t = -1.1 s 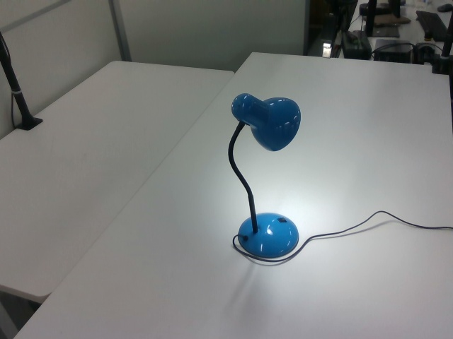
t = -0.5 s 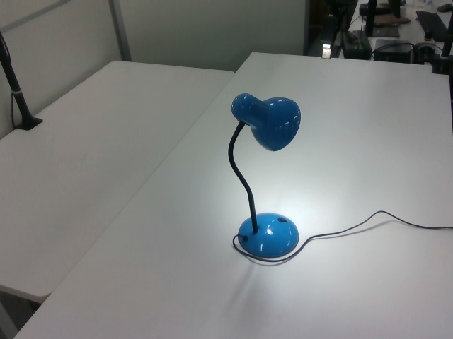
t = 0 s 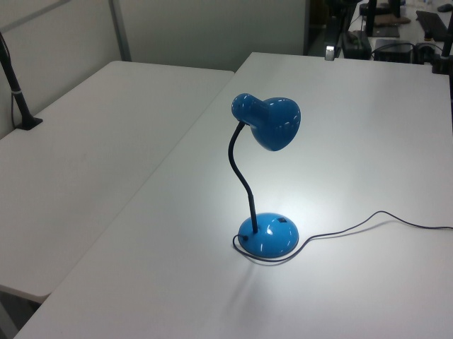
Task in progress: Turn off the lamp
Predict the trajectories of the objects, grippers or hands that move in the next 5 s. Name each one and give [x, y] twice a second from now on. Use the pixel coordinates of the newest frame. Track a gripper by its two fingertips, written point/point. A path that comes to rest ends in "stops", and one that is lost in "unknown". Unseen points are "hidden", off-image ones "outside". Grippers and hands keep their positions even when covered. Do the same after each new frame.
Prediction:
gripper: [337, 47]/[330, 60] [340, 61]/[346, 74] [346, 102]/[347, 107] [324, 152]/[324, 152] [296, 188]/[296, 189] [288, 206]/[288, 206] [289, 215]/[288, 215] [279, 210]/[278, 210] [279, 212]/[279, 212] stops

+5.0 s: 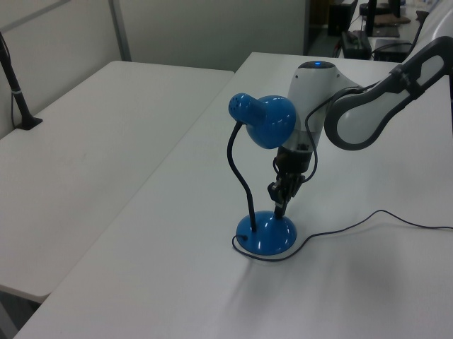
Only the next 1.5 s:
gripper: [280, 215]/[280, 215] [289, 214]/[289, 214] [316, 179]/[315, 180] [343, 124]/[333, 140]

